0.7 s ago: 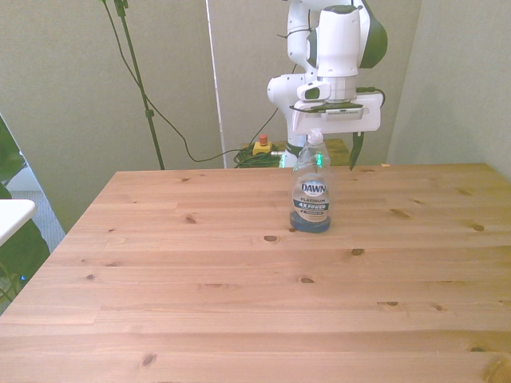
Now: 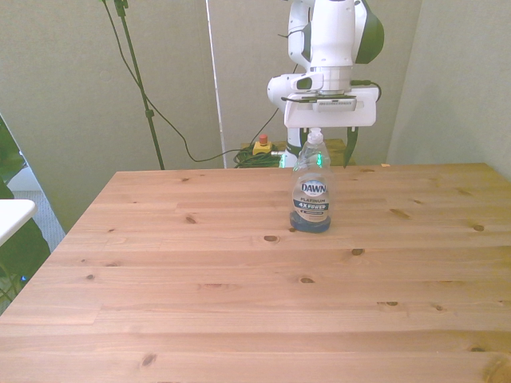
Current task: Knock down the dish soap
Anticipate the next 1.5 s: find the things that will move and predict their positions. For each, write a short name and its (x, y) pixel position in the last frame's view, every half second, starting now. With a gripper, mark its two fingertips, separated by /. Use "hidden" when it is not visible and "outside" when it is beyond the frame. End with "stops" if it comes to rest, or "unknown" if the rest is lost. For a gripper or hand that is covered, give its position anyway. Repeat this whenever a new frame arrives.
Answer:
clear Dawn dish soap bottle: (312, 188) (312, 190) (308, 217) (302, 252)
robot gripper: (306, 168)/(344, 168) (311, 168)/(331, 169) (309, 186)/(316, 186) (301, 204)/(303, 204)

